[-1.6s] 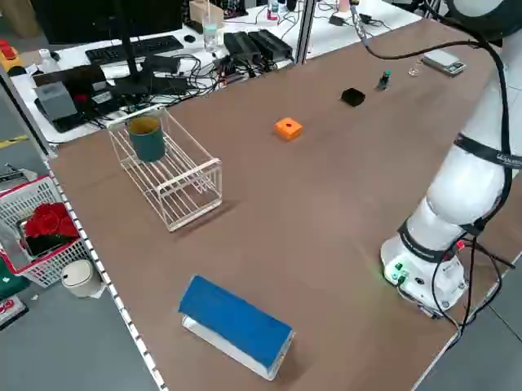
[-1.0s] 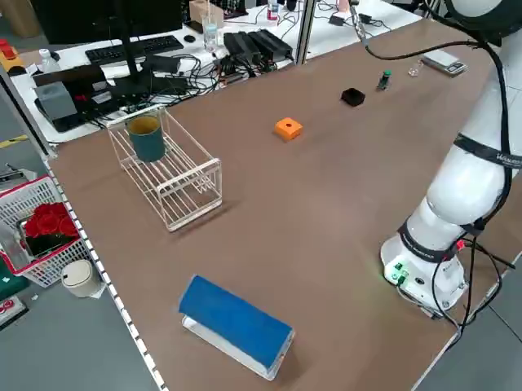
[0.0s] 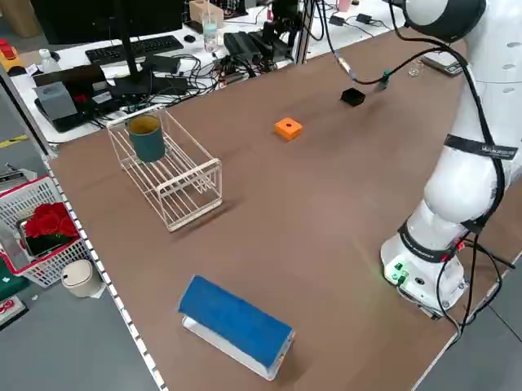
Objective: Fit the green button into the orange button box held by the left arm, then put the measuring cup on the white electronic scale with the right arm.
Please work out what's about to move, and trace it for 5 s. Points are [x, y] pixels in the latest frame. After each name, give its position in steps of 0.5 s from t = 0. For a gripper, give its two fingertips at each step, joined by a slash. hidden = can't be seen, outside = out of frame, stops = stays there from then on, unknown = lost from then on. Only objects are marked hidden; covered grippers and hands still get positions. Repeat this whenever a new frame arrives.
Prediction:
orange button box: [288, 129] [288, 129] [288, 129] [288, 129] [288, 129] [288, 129] [288, 129] [288, 129] [288, 129] [288, 122] [288, 106]
green push button: [384, 80] [384, 80] [384, 80] [384, 80] [384, 80] [384, 80] [383, 78] [380, 72] [376, 66] [371, 67] [364, 76]
left gripper: [268, 46]/[290, 44] [273, 72]/[293, 68] [277, 98]/[296, 92] [281, 120]/[298, 112] [281, 124]/[298, 116] [281, 129]/[298, 119] [281, 131]/[298, 122] [280, 132]/[296, 122] [279, 133]/[295, 123] [279, 127]/[294, 116] [279, 111]/[294, 100]
right gripper: outside outside outside [381, 72]/[395, 68] [380, 76]/[393, 73] [381, 79]/[391, 77] [380, 77]/[388, 76] [377, 71]/[384, 71] [374, 66]/[381, 66] [369, 66]/[376, 67] [362, 76]/[368, 76]

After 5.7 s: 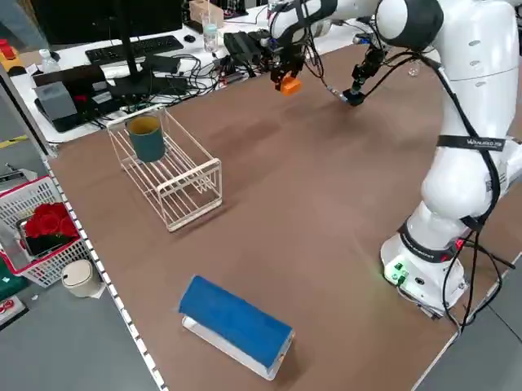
orange button box: [288, 84] [292, 80] [297, 77] [301, 73] [308, 66] [321, 67] [334, 69] [347, 73] [353, 74] [357, 74] [359, 78]
left gripper: [278, 89]/[294, 77] [282, 85]/[298, 74] [287, 82]/[302, 70] [291, 78]/[306, 67] [298, 71]/[312, 59] [311, 73]/[325, 61] [325, 75]/[338, 62] [338, 78]/[351, 66] [344, 78]/[357, 66] [348, 78]/[361, 67] [350, 81]/[363, 70]

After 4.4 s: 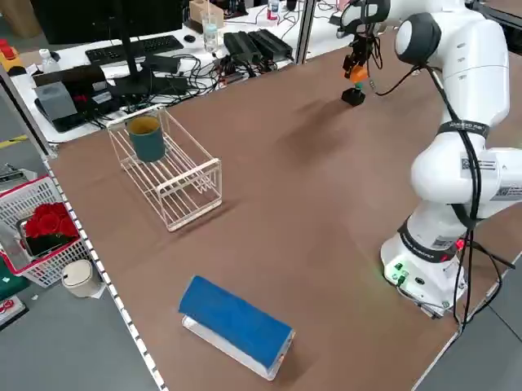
orange button box: [356, 73] [358, 77] [360, 80] [360, 81] [360, 83] [360, 84] stops
left gripper: [347, 77]/[360, 66] [349, 81]/[362, 70] [351, 83]/[364, 73] [352, 85]/[365, 75] [352, 87]/[365, 76] stops

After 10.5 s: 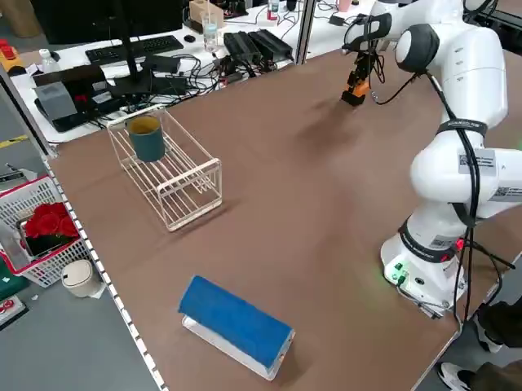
left gripper: [351, 91]/[363, 81] [351, 91]/[363, 81] [351, 91]/[363, 80] [350, 90]/[364, 78] [349, 85]/[364, 73] [351, 78]/[364, 64] [354, 75]/[363, 66] [357, 73]/[362, 68] [359, 73]/[361, 71] [358, 76]/[361, 74] [358, 79]/[361, 77]

